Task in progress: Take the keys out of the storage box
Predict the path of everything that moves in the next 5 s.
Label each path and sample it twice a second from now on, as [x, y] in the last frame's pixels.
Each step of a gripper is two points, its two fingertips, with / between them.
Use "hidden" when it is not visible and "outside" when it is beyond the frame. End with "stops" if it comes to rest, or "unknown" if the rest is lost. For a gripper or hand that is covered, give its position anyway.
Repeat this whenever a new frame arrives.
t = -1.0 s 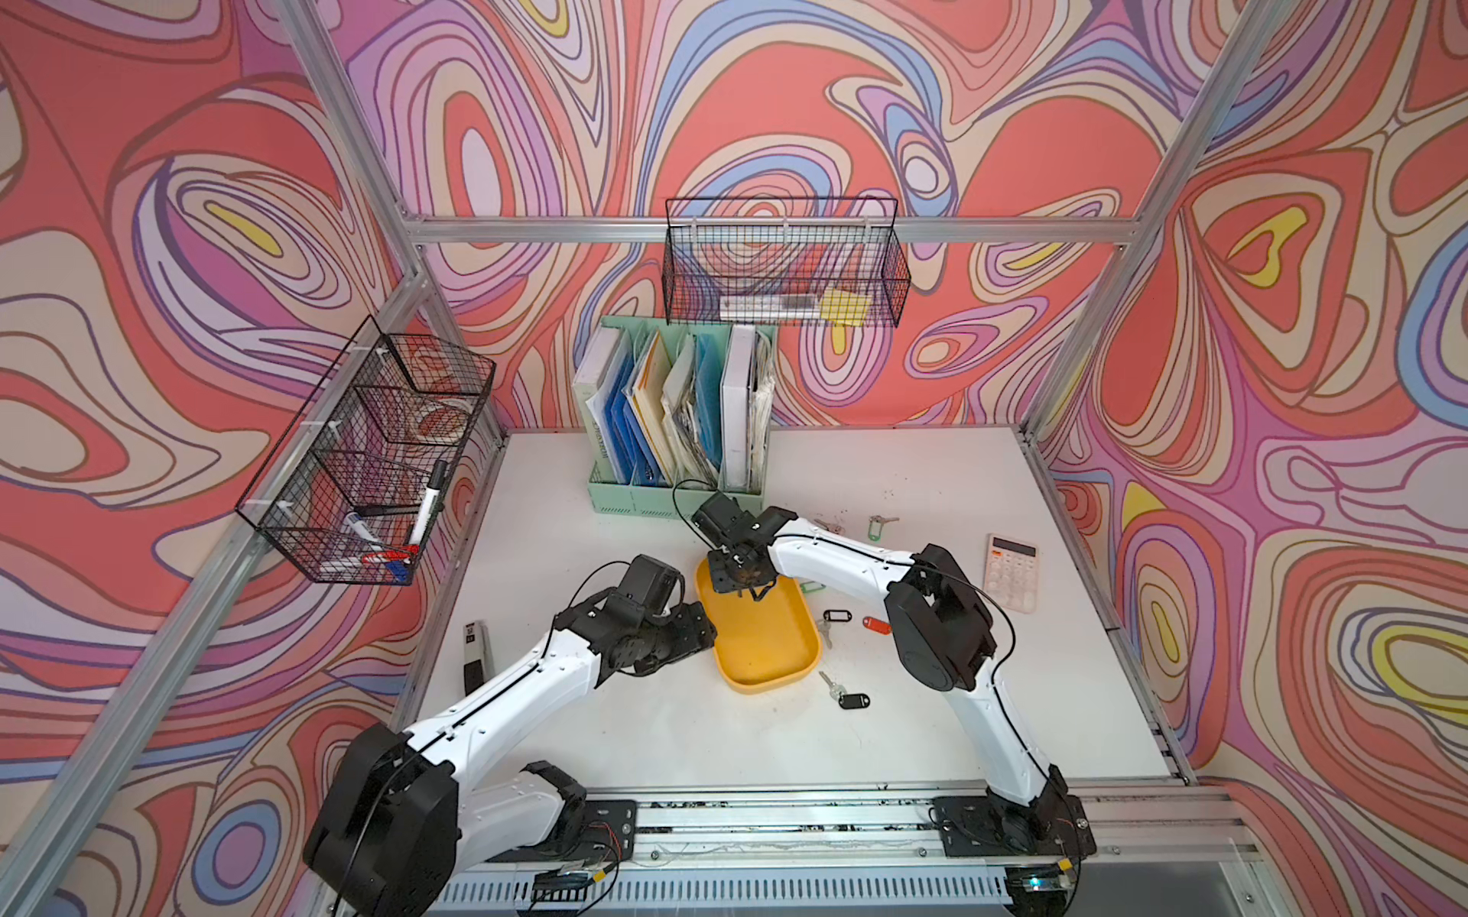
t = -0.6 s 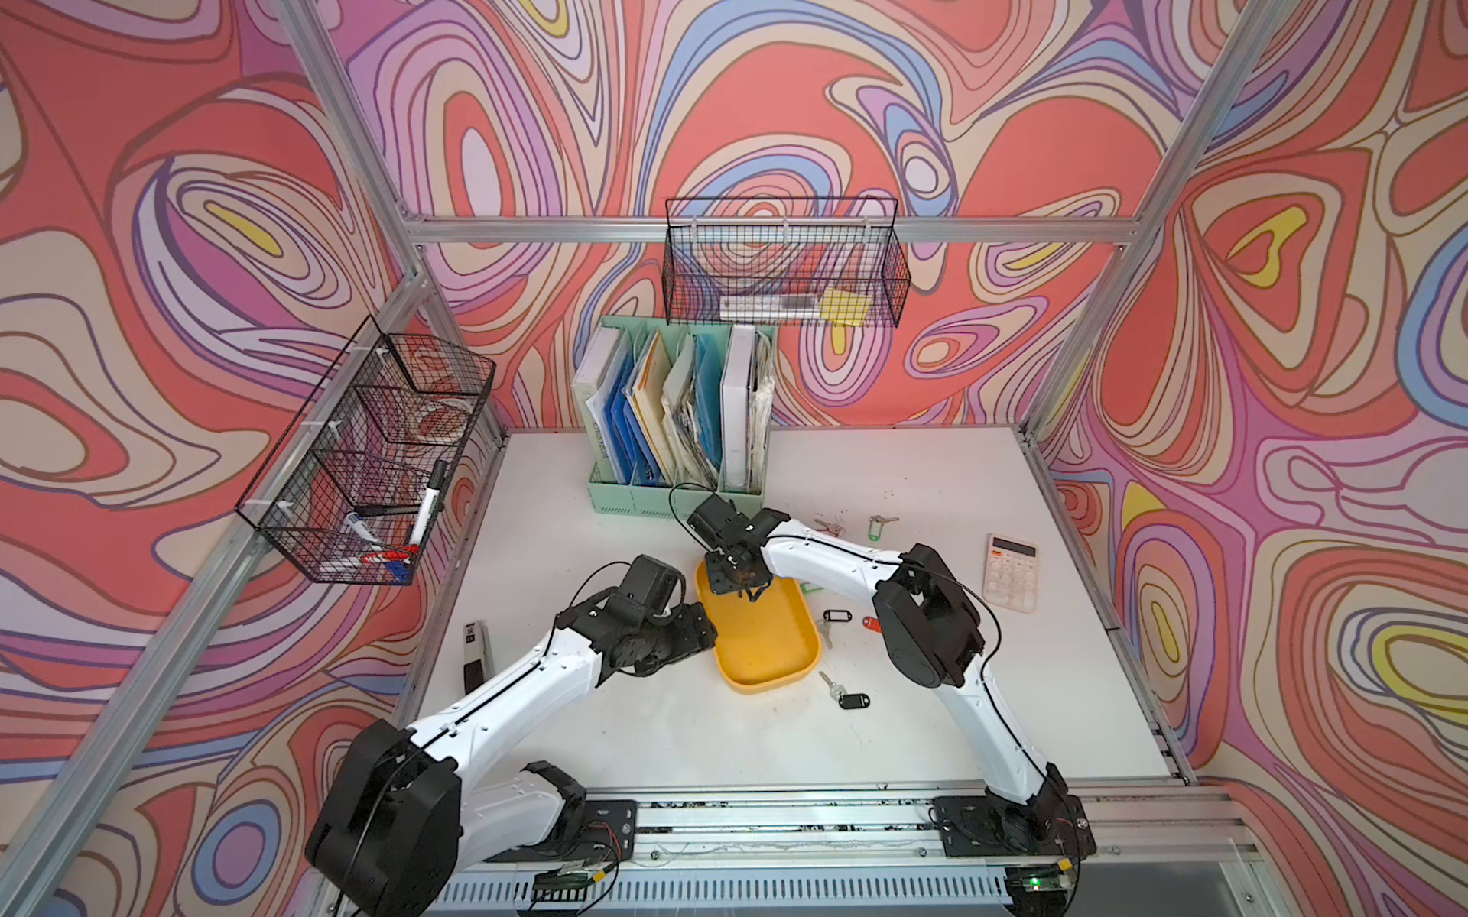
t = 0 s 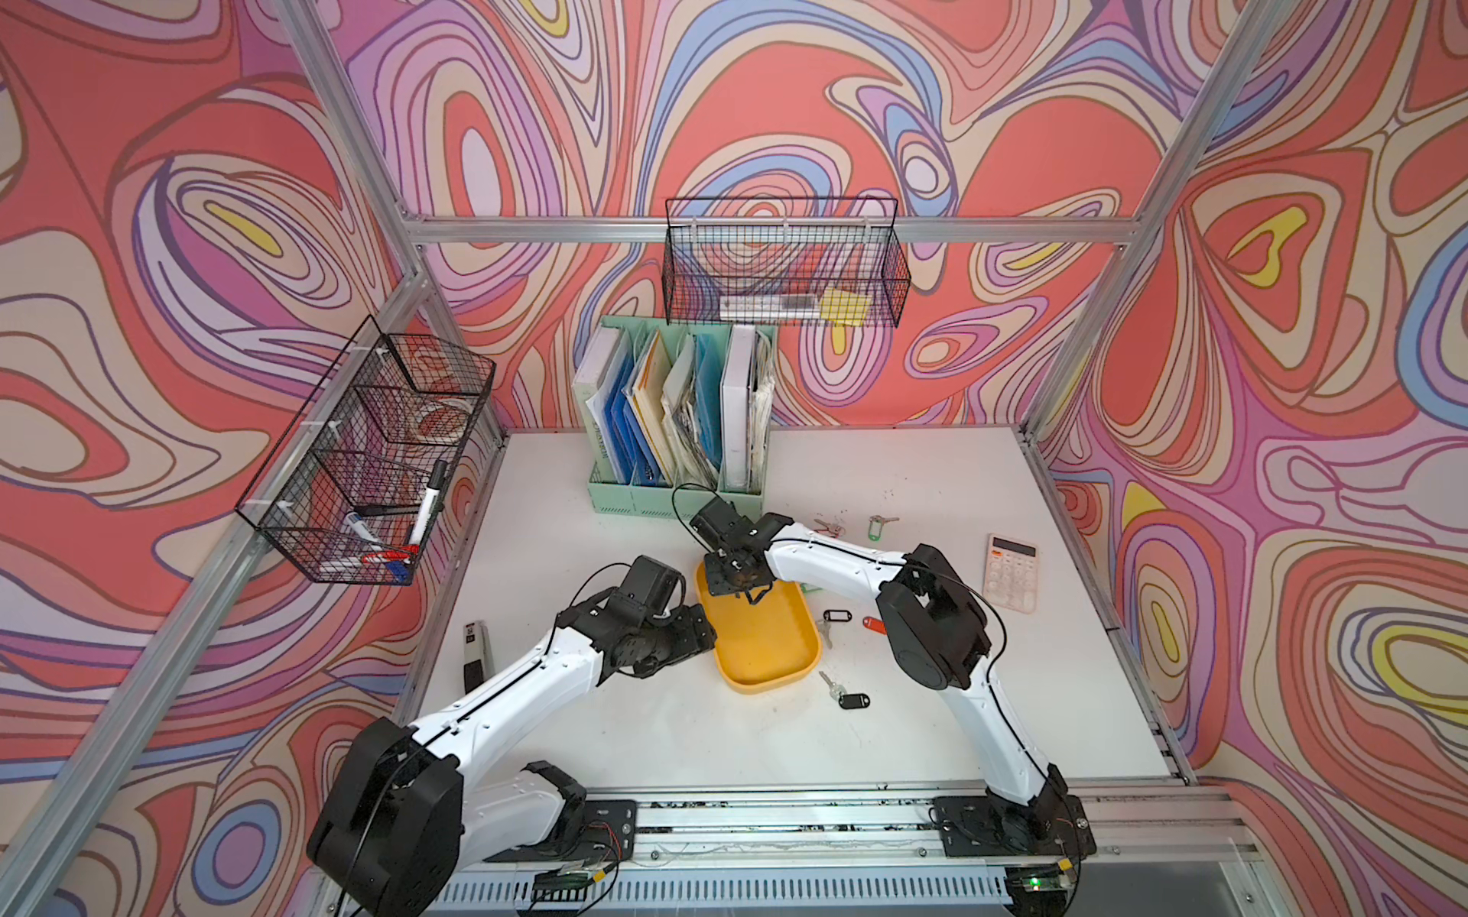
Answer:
key with black tag: [757, 591] [773, 603] [814, 618] hidden [906, 688] stops
robot's left gripper: [673, 654]/[714, 635] [660, 651]/[703, 630] [675, 645]/[717, 626] [661, 615]/[709, 596] [636, 596]/[691, 575] [631, 592]/[687, 575] [593, 548]/[655, 529] [535, 553]/[596, 521] [525, 567]/[585, 537] [531, 571]/[592, 554] [537, 582]/[596, 569]
robot's right gripper: [726, 580]/[729, 580] [726, 587]/[728, 587] [783, 575]/[785, 574] [896, 649]/[898, 649] [900, 678]/[902, 679] [896, 681]/[904, 683] [895, 607]/[929, 613] [929, 528]/[1000, 540] [941, 551]/[1003, 562] [913, 543]/[970, 544] [927, 524]/[981, 527]

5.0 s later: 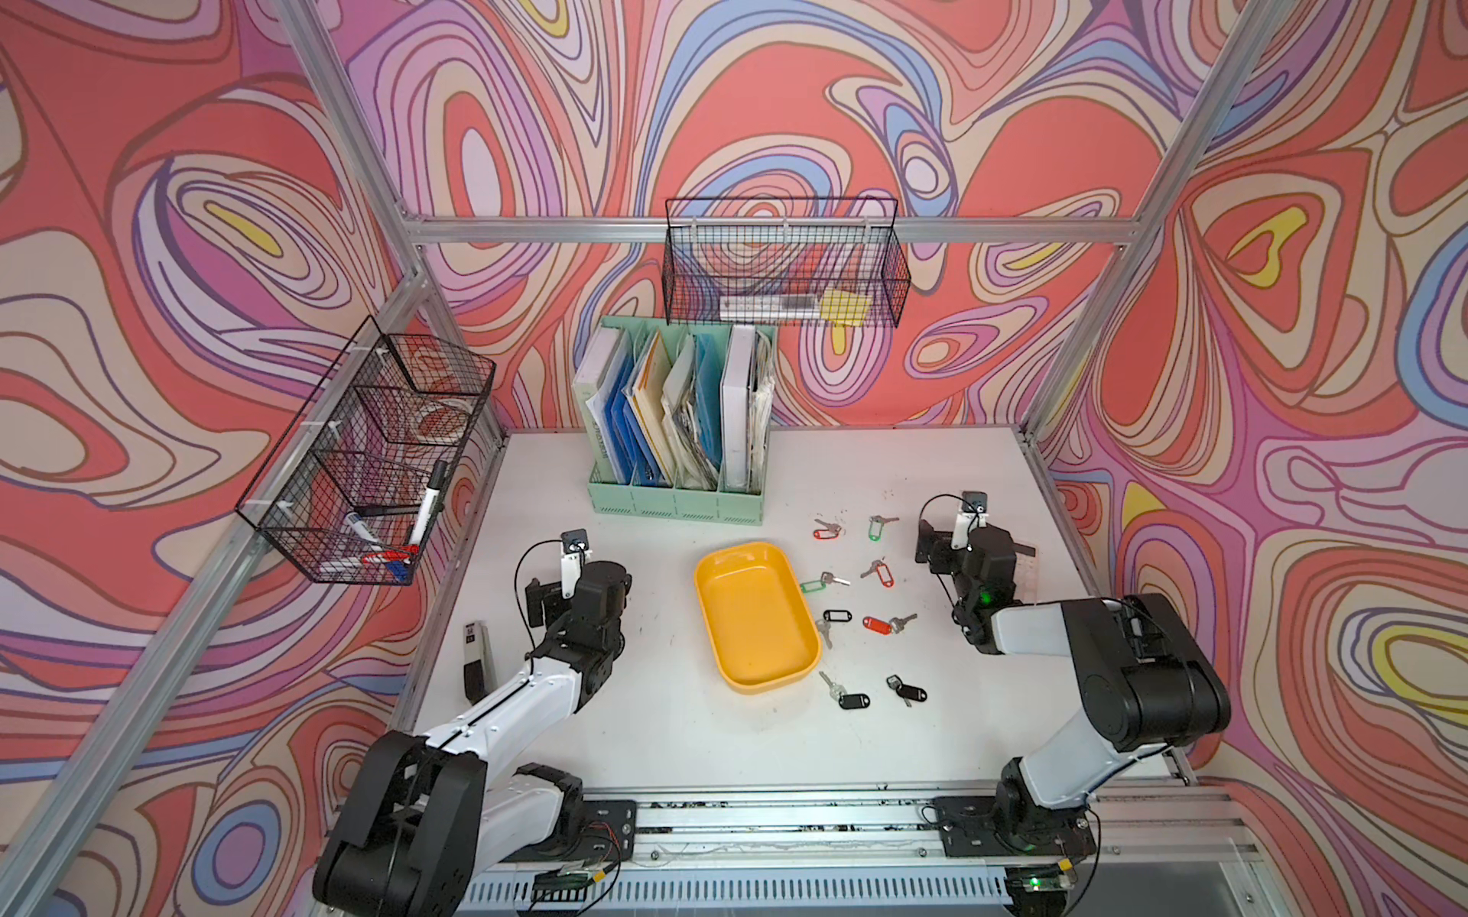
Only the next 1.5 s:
robot's left gripper: [537, 580]/[597, 567] [562, 567]/[620, 563] [567, 567]/[624, 568] [555, 553]/[611, 548]

